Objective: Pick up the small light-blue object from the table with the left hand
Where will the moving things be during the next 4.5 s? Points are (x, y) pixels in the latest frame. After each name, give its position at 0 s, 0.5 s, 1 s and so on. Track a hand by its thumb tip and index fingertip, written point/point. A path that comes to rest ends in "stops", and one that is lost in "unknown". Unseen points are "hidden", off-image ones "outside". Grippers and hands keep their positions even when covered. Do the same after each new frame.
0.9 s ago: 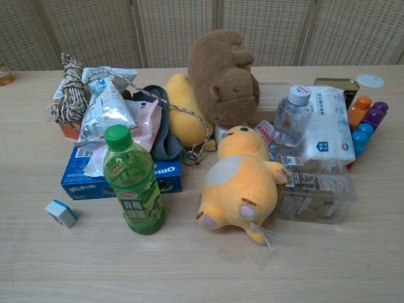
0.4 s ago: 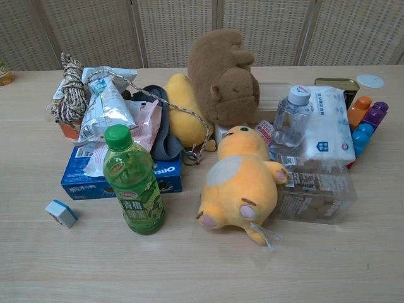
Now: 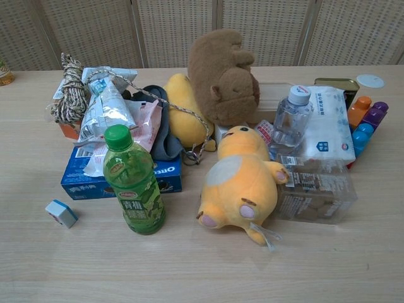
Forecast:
small light-blue block: (62, 214) (62, 214) (62, 214) (62, 214) (62, 214) (62, 213) (61, 210) (59, 181) (41, 82) (31, 23)
left robot hand: outside (1, 246)/(48, 192) (22, 242)/(55, 200) (39, 235)/(70, 194) (49, 229)/(74, 196) (56, 218)/(66, 201) (55, 217)/(61, 199) (54, 187)/(58, 169) (37, 89)/(36, 66) (27, 30)/(23, 4)

